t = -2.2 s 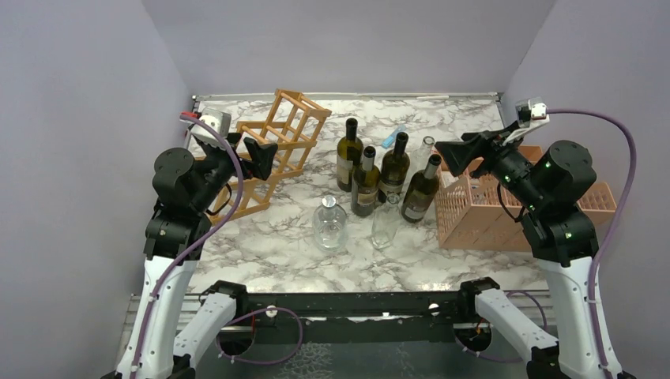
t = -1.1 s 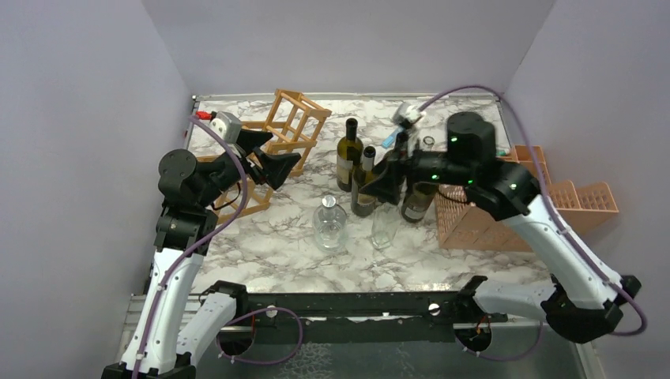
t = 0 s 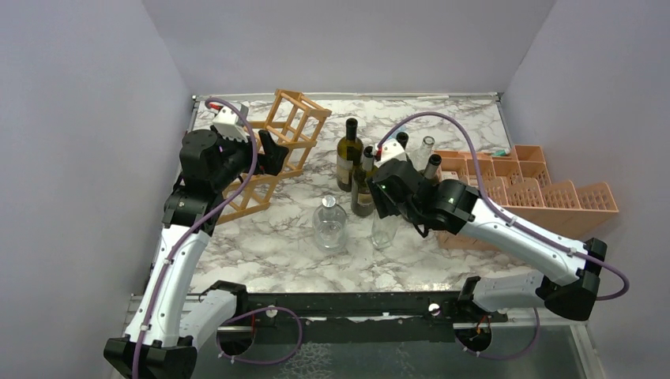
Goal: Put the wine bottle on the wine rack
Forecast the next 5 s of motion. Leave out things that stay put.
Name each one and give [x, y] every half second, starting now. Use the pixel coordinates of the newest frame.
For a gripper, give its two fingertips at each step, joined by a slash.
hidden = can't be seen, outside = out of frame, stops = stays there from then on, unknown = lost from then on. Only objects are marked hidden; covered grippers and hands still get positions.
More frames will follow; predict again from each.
tall clear glass bottle: [385, 222] [395, 222] [386, 206] [375, 204] [371, 217] [367, 224] [375, 219] [379, 218] [377, 218] [370, 204] [330, 157]
robot's left gripper: [256, 142]/[286, 148] [262, 140]/[292, 149] [294, 134]/[315, 156] [350, 162]/[361, 194] [367, 187]/[367, 223] [367, 198]/[360, 237] [374, 202]/[370, 234] [380, 199]/[378, 232] [381, 199]/[378, 232] [377, 200]/[377, 224] [332, 138]/[348, 161]
robot's right gripper: [379, 199]/[400, 189] [387, 202]/[396, 198] [384, 176]/[393, 171] [381, 174]/[390, 168] [369, 191]/[375, 182] [353, 193]/[356, 183] [343, 190]/[346, 180] [339, 187]/[341, 177] [338, 187]/[341, 177] [347, 198]/[356, 169] [382, 194]/[395, 168]

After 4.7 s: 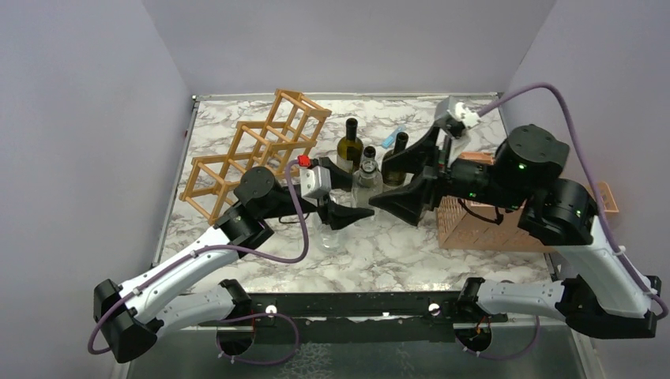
tall clear glass bottle: [365, 194] [305, 132] [300, 128] [295, 125] [292, 122] [292, 122] [291, 129] [290, 136] [298, 146] [315, 160] [316, 164]
round clear glass bottle: [330, 223] [330, 223] [328, 222] [327, 221] [326, 214] [326, 199] stops
robot's left gripper: [369, 181]/[374, 207] [300, 119]/[322, 137] [273, 112]/[299, 128] [275, 116]/[300, 132] [276, 119]/[300, 135] [276, 119]/[300, 135] [274, 123]/[297, 139] [277, 127]/[294, 145] [303, 136]/[306, 151] [326, 155]/[323, 168] [329, 162]/[325, 174]
robot's right gripper: [370, 198]/[381, 165] [359, 222]/[371, 201] [350, 263]/[355, 252] [324, 265]/[330, 257] [312, 253]/[322, 245] [300, 236]/[319, 229] [307, 247]/[326, 235] [336, 247]/[353, 228] [370, 187]/[393, 174] [334, 195]/[360, 177] [321, 198]/[340, 184]

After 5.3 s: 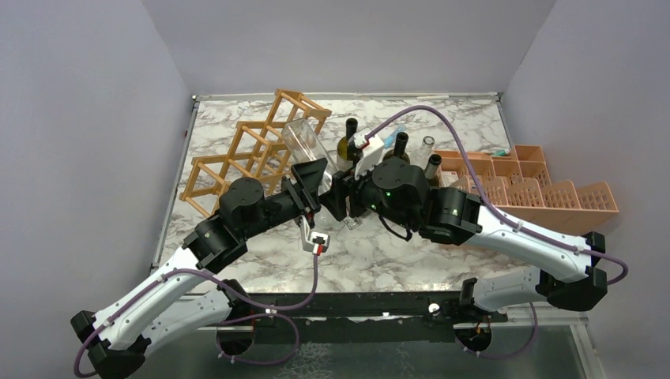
tall clear glass bottle: [316, 164] [314, 171] [312, 179] [301, 190] [287, 202] [274, 206] [260, 199] [242, 191] [231, 186] stops
robot's left gripper: [328, 162]/[324, 175] [327, 156]/[323, 178] [279, 144]/[305, 175] [206, 104]/[255, 116] [223, 112]/[270, 118] [218, 116]/[265, 119] [217, 117]/[264, 120] [217, 118]/[264, 121] [214, 120]/[261, 123] [215, 120]/[262, 124] [214, 114]/[262, 118]
robot's right gripper: [321, 196]/[339, 184] [330, 192]/[348, 180] [340, 193]/[359, 183] [308, 224]/[321, 210] [294, 235]/[308, 221] [286, 230]/[301, 217] [275, 228]/[289, 216] [255, 218]/[269, 207] [246, 210]/[261, 199] [243, 206]/[261, 193] [236, 203]/[258, 187]

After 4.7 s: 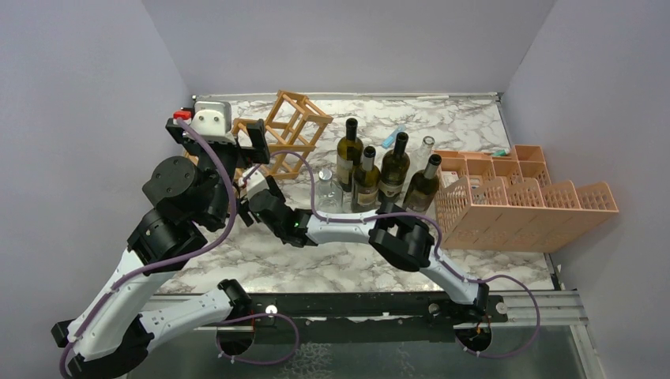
round clear glass bottle: [327, 197] [327, 197] [327, 197] [327, 197] [327, 200] [328, 204] [305, 219] [294, 225] stops
robot's left gripper: [215, 116]/[262, 120] [213, 112]/[261, 117] [220, 114]/[267, 121] [257, 122]/[299, 139] [311, 169]/[339, 183] [321, 176]/[333, 180] [299, 192]/[310, 196] [283, 203]/[300, 210] [285, 174]/[316, 189] [301, 157]/[332, 173] [309, 157]/[340, 173]
robot's right gripper: [242, 207]/[262, 192] [235, 197]/[259, 180] [260, 219]/[280, 202] [303, 224]/[319, 203] [360, 208]/[380, 200] [382, 207]/[402, 201] [371, 197]/[396, 192] [361, 178]/[390, 173] [367, 160]/[395, 157] [360, 154]/[379, 150] [360, 155]/[371, 153]

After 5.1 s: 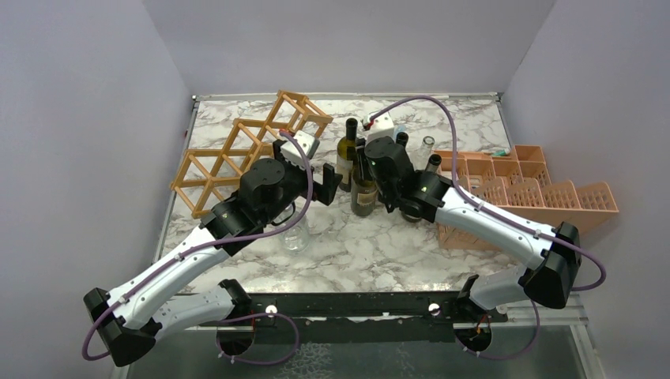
green wine bottle with silver neck: [364, 185] [362, 185] [360, 177] [358, 177] [361, 178] [353, 158] [345, 155] [336, 156] [331, 159] [329, 163] [326, 158]
robot's left gripper: [310, 158]/[341, 175] [319, 160]/[349, 178] [341, 168]/[366, 189] [348, 176]/[368, 202] [358, 177]/[372, 201] [342, 143]/[357, 173] [329, 135]/[337, 164] [333, 131]/[333, 157] [338, 136]/[332, 158] [333, 139]/[328, 165] [302, 141]/[314, 173]
robot's right gripper: [361, 155]/[370, 152] [360, 154]/[369, 150] [359, 145]/[368, 140] [356, 148]/[364, 142] [362, 147]/[370, 140] [376, 158]/[396, 135] [393, 169]/[414, 144] [371, 190]/[390, 169] [366, 202]/[374, 194] [362, 203]/[368, 197] [355, 195]/[362, 189]

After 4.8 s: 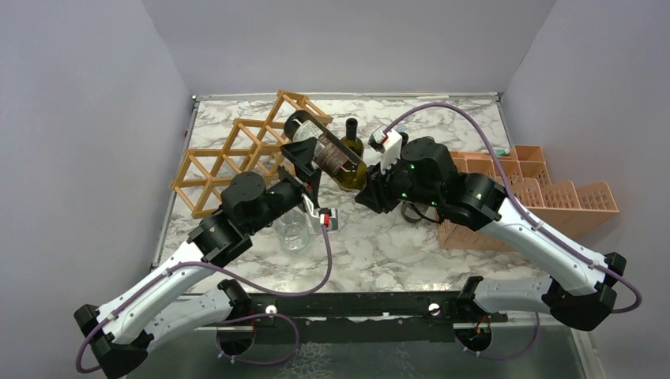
green wine bottle with silver neck: [328, 153] [323, 167] [322, 181] [319, 182] [315, 183] [305, 176] [294, 168] [287, 162] stops
robot's left gripper: [318, 140]/[321, 170] [274, 139]/[305, 171] [280, 142]/[314, 166] [281, 147]/[316, 167] [273, 143]/[310, 162] [267, 146]/[304, 164] stops
robot's right gripper: [358, 195]/[364, 189] [347, 200]/[354, 195] [349, 214]/[355, 209] [343, 219]/[349, 214] [336, 214]/[342, 209] [326, 207]/[332, 202] [315, 196]/[321, 191] [311, 189]/[317, 184] [301, 182]/[316, 171] [308, 185]/[324, 173] [318, 196]/[324, 191]

